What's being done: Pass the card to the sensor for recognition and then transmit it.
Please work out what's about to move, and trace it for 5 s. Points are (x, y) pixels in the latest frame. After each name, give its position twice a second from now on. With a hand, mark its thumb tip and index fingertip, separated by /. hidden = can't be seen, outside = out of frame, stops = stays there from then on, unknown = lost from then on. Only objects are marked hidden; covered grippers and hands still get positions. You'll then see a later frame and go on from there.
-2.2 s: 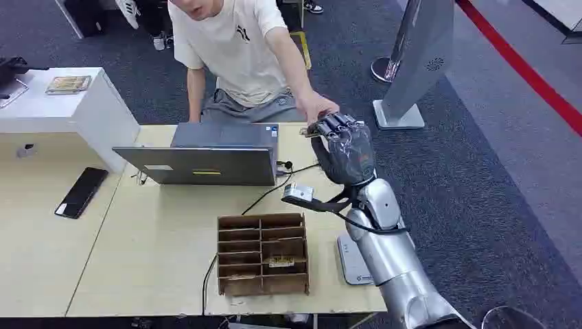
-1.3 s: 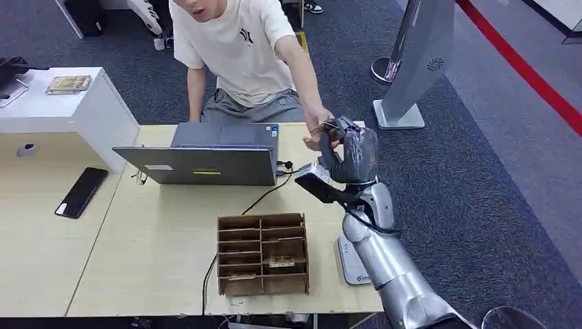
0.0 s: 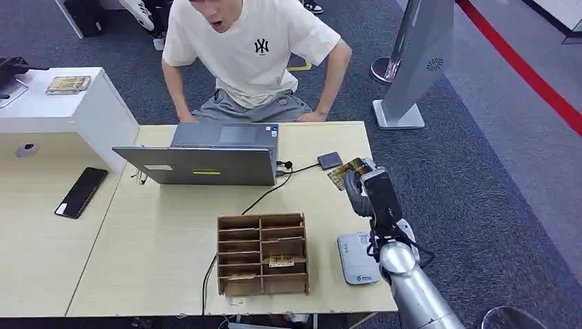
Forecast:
yellow patterned card: (347, 174) (356, 188) (364, 204) (366, 215) (369, 227) (370, 227) (372, 227) (372, 236) (371, 246) (363, 250) (364, 252)
robot hand: (349, 173)/(357, 165) (358, 187)/(366, 180) (366, 203)/(374, 195) (367, 214)/(375, 207) (371, 225)/(377, 218) (372, 225)/(379, 218) (373, 225)/(380, 218) (372, 233)/(380, 227) (372, 244)/(379, 237) (364, 248)/(371, 240) (366, 249)/(372, 241)
human hand on the left: (197, 121)/(194, 131) (192, 121)/(188, 131) (185, 122)/(183, 133) (191, 121)/(185, 132) (193, 120)/(185, 131) (186, 129)/(179, 138) (179, 137)/(173, 146) stops
human hand on the right: (298, 118)/(302, 126) (301, 118)/(304, 127) (304, 118)/(306, 127) (303, 118)/(307, 127) (303, 116)/(307, 126) (310, 123)/(315, 132) (318, 129)/(323, 137) stops

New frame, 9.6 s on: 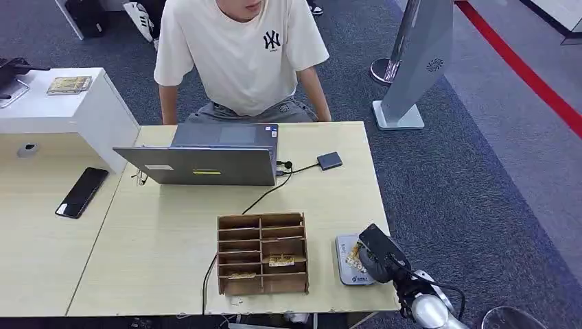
yellow patterned card: (359, 257) (359, 257) (359, 256) (358, 256) (357, 253) (350, 236) (337, 203) (310, 172) (288, 130) (281, 105) (283, 108)
robot hand: (362, 252)/(367, 244) (361, 251)/(367, 244) (361, 251)/(366, 244) (361, 250)/(366, 243) (359, 248)/(364, 241) (353, 233)/(358, 225) (340, 202)/(346, 193) (312, 173)/(319, 161) (289, 133)/(293, 118) (282, 113)/(284, 92) (278, 121)/(278, 93)
human hand on the left: (176, 140)/(171, 148) (176, 140)/(171, 148) (176, 140)/(171, 148) (176, 140)/(171, 148) (178, 139)/(172, 148) (183, 135)/(178, 144) (186, 131)/(182, 141) stops
human hand on the right: (320, 130)/(326, 138) (320, 130)/(326, 138) (320, 130)/(326, 138) (320, 130)/(326, 138) (318, 130)/(324, 138) (315, 128)/(320, 137) (304, 122)/(308, 131) (284, 112)/(286, 122) (274, 106)/(278, 115) (280, 103)/(286, 115) (284, 106)/(288, 119)

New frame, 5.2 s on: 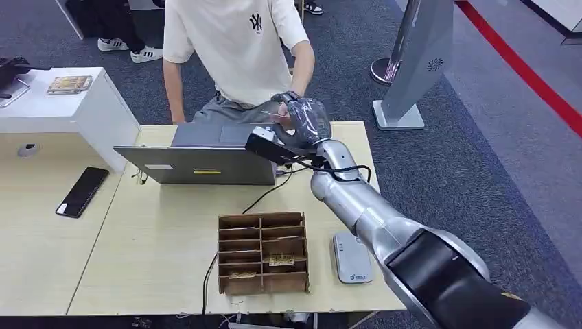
yellow patterned card: (284, 113) (326, 121) (340, 135) stops
robot hand: (274, 128)/(273, 97) (270, 144)/(271, 84) (262, 163)/(276, 100) (279, 193)/(294, 137) (289, 198)/(298, 156) (299, 203)/(303, 175) (305, 211)/(304, 191) (303, 222)/(299, 204) (299, 230)/(294, 215) (300, 228)/(295, 213) (296, 231)/(291, 213)
human hand on the left: (185, 131)/(181, 141) (185, 131)/(181, 141) (185, 131)/(181, 141) (185, 131)/(181, 141) (200, 81)/(200, 87) (215, 32)/(219, 33) (219, 33)/(222, 32) (206, 110)/(201, 114) (212, 60)/(216, 68) (214, 51)/(219, 57) outside
human hand on the right: (282, 108)/(285, 121) (323, 116)/(330, 128) (331, 120)/(342, 120) (288, 115)/(291, 123) stops

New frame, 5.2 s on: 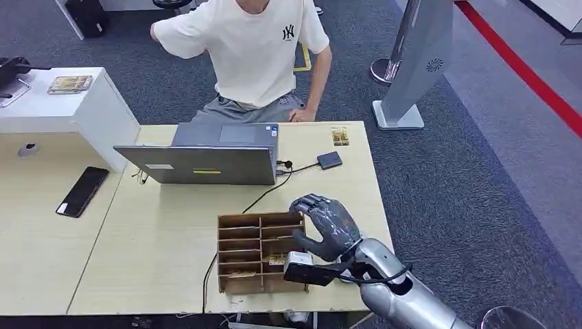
yellow patterned card: (289, 240) (289, 240) (289, 239) (289, 238) (290, 238) (290, 237) (292, 234) (294, 226) (299, 215) (303, 210) (302, 209)
robot hand: (295, 232)/(290, 214) (290, 242)/(283, 224) (293, 240)/(286, 224) (297, 240)/(289, 225) (298, 239)/(293, 228) (297, 237)/(294, 228) (298, 233)/(297, 226) (303, 225)/(302, 218) (312, 213)/(310, 206) (317, 207)/(316, 200) (317, 207)/(317, 199)
human hand on the left: outside outside outside outside outside outside outside (312, 111)/(316, 119) (322, 118)/(324, 128) stops
human hand on the right: (289, 115)/(292, 124) (291, 115)/(294, 124) (302, 115)/(309, 121) outside (306, 95)/(312, 103) (303, 115)/(310, 122) (302, 120)/(310, 128) stops

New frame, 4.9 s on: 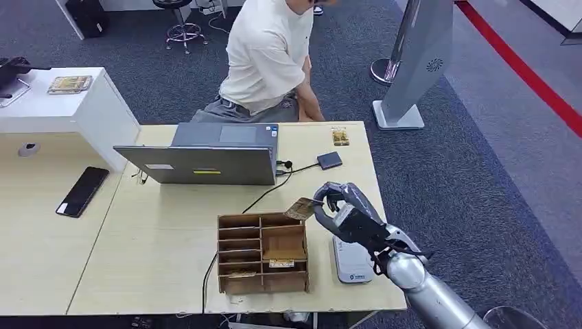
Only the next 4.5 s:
yellow patterned card: (303, 209) (301, 210) (296, 210) (286, 209) (276, 205) (266, 188) (256, 165) (248, 135) (250, 115) (258, 113)
robot hand: (317, 206)/(317, 199) (316, 207)/(316, 200) (311, 208)/(311, 200) (301, 206)/(301, 199) (291, 202)/(291, 194) (279, 185)/(279, 177) (270, 164)/(270, 156) (263, 135)/(264, 126) (261, 117)/(262, 107) (262, 120)/(261, 107)
human hand on the left: (322, 121)/(324, 130) (320, 118)/(320, 128) (320, 117)/(320, 127) (324, 119)/(326, 128) (311, 118)/(313, 126) (231, 106)/(227, 112) (185, 102)/(177, 108) (189, 111)/(182, 119) (196, 121)/(188, 129) (197, 123)/(189, 131)
human hand on the right: (300, 121)/(307, 128) (300, 121)/(307, 128) (299, 121)/(306, 128) (298, 120)/(305, 128) (298, 120)/(306, 128) (302, 121)/(312, 128) (305, 120)/(316, 127) (306, 119)/(316, 126) (276, 100)/(284, 121) (266, 107)/(262, 123)

